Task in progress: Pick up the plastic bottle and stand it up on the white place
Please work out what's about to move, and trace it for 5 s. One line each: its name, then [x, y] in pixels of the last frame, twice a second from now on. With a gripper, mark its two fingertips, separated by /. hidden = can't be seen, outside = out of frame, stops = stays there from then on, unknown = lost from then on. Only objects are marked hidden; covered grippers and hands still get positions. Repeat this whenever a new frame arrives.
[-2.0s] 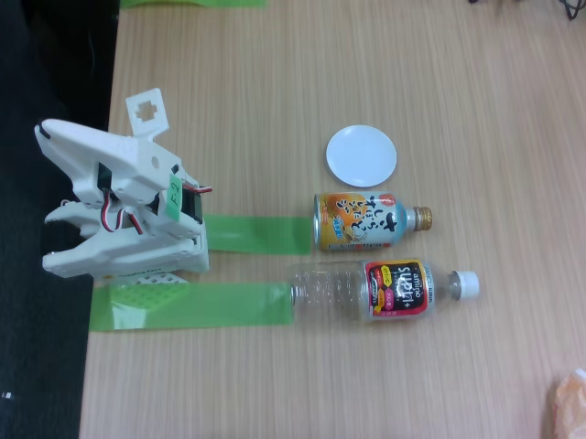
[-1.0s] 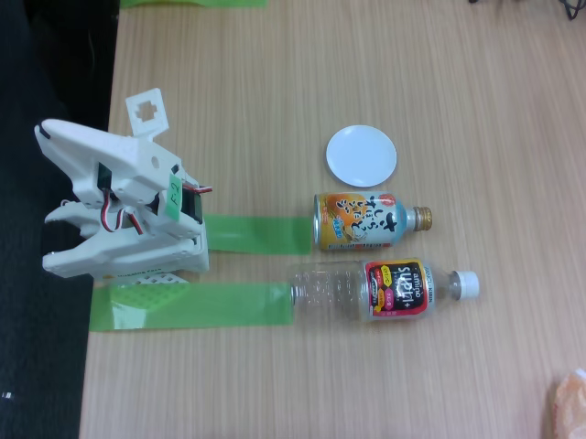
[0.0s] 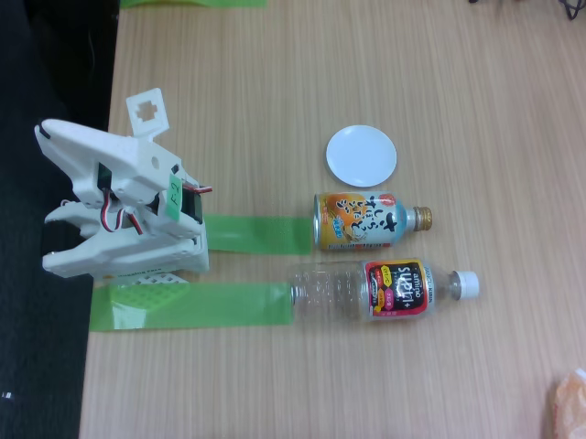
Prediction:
gripper: [43, 128]/[43, 128] [89, 59]/[89, 59] [258, 78]/[258, 78] [292, 80]/[280, 63] [441, 73]/[437, 50] [552, 180]/[555, 159] [548, 195]/[562, 136] [557, 230]/[574, 168] [551, 258]/[557, 204] [502, 249]/[504, 200] [503, 308]/[505, 261]

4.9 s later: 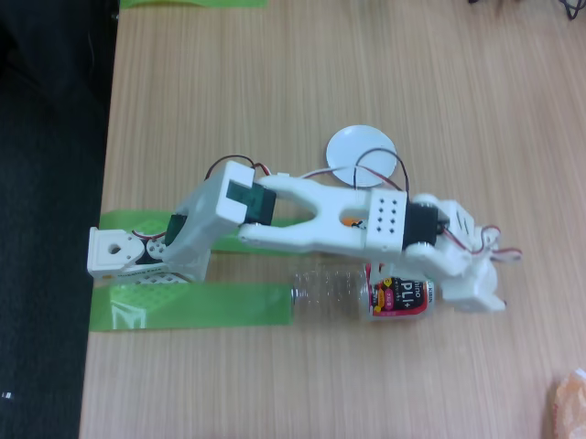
gripper: [503, 300]/[504, 254] [495, 312]/[497, 266] [485, 313]/[487, 268] [471, 308]/[474, 262] [480, 294]/[480, 248] [464, 302]/[464, 258] [473, 307]/[473, 264] [476, 306]/[476, 263] [476, 306]/[476, 263] [476, 306]/[477, 265] [474, 307]/[475, 279]

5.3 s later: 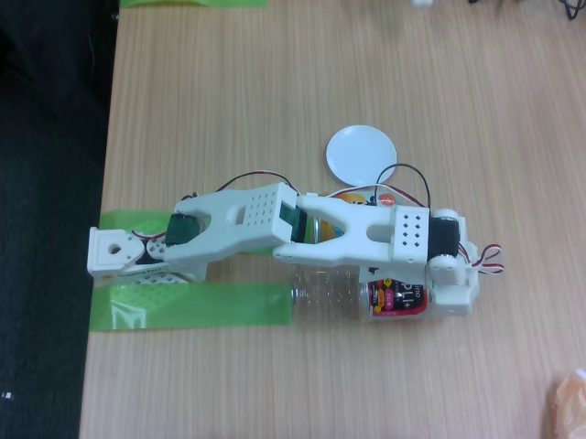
gripper: [461, 307]/[461, 279] [461, 307]/[461, 279] [461, 307]/[461, 279] [461, 307]/[461, 279] [474, 307]/[474, 278] [465, 305]/[465, 278] [473, 304]/[473, 276] [478, 307]/[478, 278] [478, 307]/[478, 279] [478, 307]/[478, 289] [479, 306]/[479, 289]

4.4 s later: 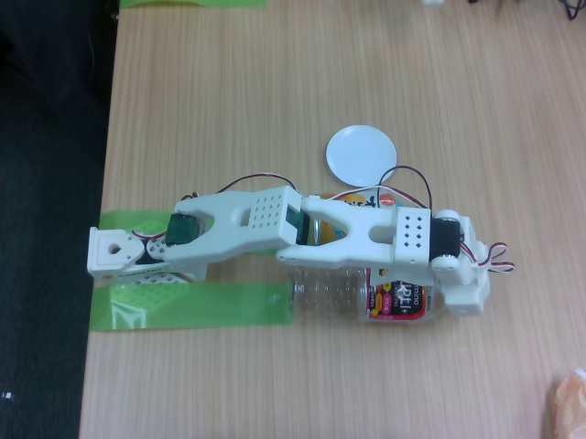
clear plastic bottle with white cap: [381, 293] [383, 291] [385, 289] [393, 282] [400, 277] [406, 274] [420, 259] [420, 224] [419, 210] [414, 226] [410, 243]
gripper: [478, 307]/[478, 289] [478, 307]/[478, 289] [493, 298]/[493, 280] [497, 279]/[497, 259] [512, 265]/[511, 244] [513, 263]/[512, 242] [521, 233]/[521, 210] [512, 187]/[511, 162] [496, 166]/[496, 140] [495, 216]/[496, 193] [482, 242]/[484, 222]

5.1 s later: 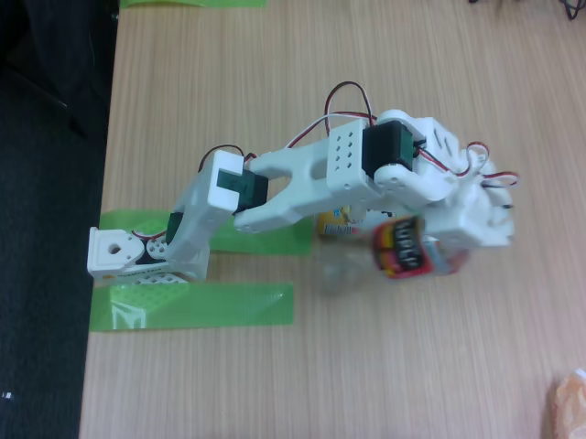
clear plastic bottle with white cap: [409, 246] [473, 248] [502, 255] [511, 256] [510, 257] [512, 244] [497, 210] [446, 159] [404, 110] [379, 104] [371, 98]
orange and blue aluminium bottle can: [369, 210] [369, 214] [368, 219] [369, 217] [368, 218] [368, 219] [368, 218] [368, 218] [368, 218] [368, 220] [368, 228]
gripper: [505, 238]/[506, 217] [558, 221]/[558, 198] outside outside outside outside [571, 172]/[569, 145] [481, 108]/[476, 83] [437, 25]/[426, 3] [423, 30]/[411, 11] [406, 26]/[394, 9]

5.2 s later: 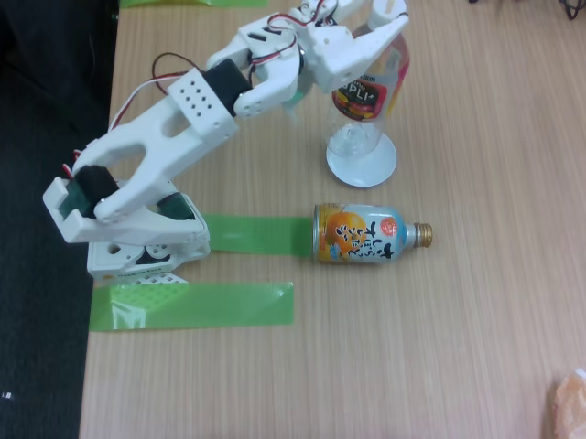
clear plastic bottle with white cap: [370, 81] [377, 89] [379, 89] [380, 88] [388, 98] [387, 109] [379, 114] [375, 111] [371, 109] stops
gripper: [408, 13]/outside [416, 22]/[404, 6] [415, 30]/[402, 14] [417, 24]/[405, 8] [422, 30]/[409, 14] [432, 44]/[420, 26] [415, 51]/[403, 34] [405, 40]/[392, 23] [401, 42]/[389, 26] [401, 46]/[389, 29] [403, 51]/[392, 35]

